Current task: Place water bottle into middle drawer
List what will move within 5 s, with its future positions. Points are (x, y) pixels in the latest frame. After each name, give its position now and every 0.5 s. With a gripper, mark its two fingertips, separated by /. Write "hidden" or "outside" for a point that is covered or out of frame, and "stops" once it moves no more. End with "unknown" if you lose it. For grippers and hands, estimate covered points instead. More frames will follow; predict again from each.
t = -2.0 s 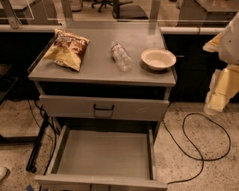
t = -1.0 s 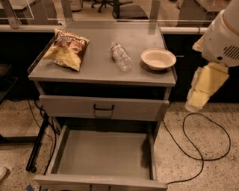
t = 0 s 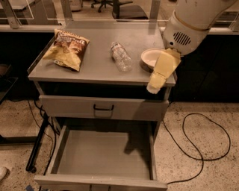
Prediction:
robot gripper with yellow fingers: (152, 91)/(172, 40) (143, 81)/(168, 37) (133, 67)/(163, 33) (125, 56)/(158, 30) (120, 52)/(155, 27) (112, 46)/(148, 23) (103, 37)/(139, 18) (94, 38)/(129, 20) (92, 40)/(125, 22) (101, 46)/(134, 30) (103, 50)/(136, 36)

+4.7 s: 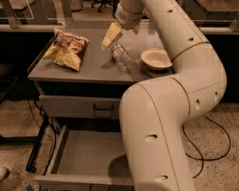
clear plastic water bottle: (121, 57) (121, 57) (121, 57) (120, 57) (119, 58) (117, 59) (115, 59) (114, 58) (117, 50) (119, 42) (120, 43)
robot gripper with yellow fingers: (103, 48)/(136, 33) (103, 51)/(136, 37) (103, 55)/(135, 41) (102, 58)/(131, 45) (100, 60)/(127, 49) (102, 62)/(123, 53) (106, 62)/(119, 55) (107, 62)/(118, 55) (108, 54)/(119, 47) (110, 46)/(120, 40) (111, 47)/(122, 41)

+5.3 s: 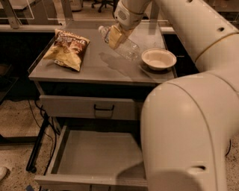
clear plastic water bottle: (121, 44) (124, 55) (124, 65) (124, 73) (128, 81) (127, 97) (125, 104) (122, 116) (120, 121) (115, 133) (112, 139)
robot gripper with yellow fingers: (113, 48)/(123, 42) (115, 60)/(125, 52) (115, 69)/(125, 62) (115, 78)/(125, 70) (118, 86)/(128, 78) (117, 103)/(127, 94) (115, 110)/(125, 101) (113, 121)/(123, 113) (111, 125)/(121, 117) (106, 137)/(116, 130) (103, 143)/(113, 136)

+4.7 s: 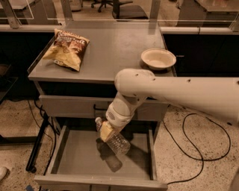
clear plastic water bottle: (113, 137) (111, 140) (109, 145) (107, 151) (106, 157) (106, 161) (107, 162) (108, 163) (108, 163) (110, 160) (110, 160)
robot gripper with yellow fingers: (104, 141)/(114, 134) (103, 145)/(113, 138) (101, 149)/(111, 143) (100, 154)/(110, 148) (99, 159)/(110, 154) (98, 162)/(109, 157) (99, 163)/(110, 158) (100, 164)/(112, 159) (100, 164)/(112, 159) (102, 160)/(114, 156) (102, 160)/(114, 156)

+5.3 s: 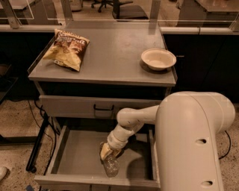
robot gripper with yellow fingers: (103, 160)/(114, 156) (104, 160)/(115, 157) (105, 161)/(117, 158) (105, 161)/(117, 159) (105, 161)/(117, 159) (104, 160)/(117, 158) (105, 157)/(117, 157) (105, 156)/(117, 156) (105, 157)/(117, 156) (104, 155)/(116, 155) (103, 155)/(115, 155)

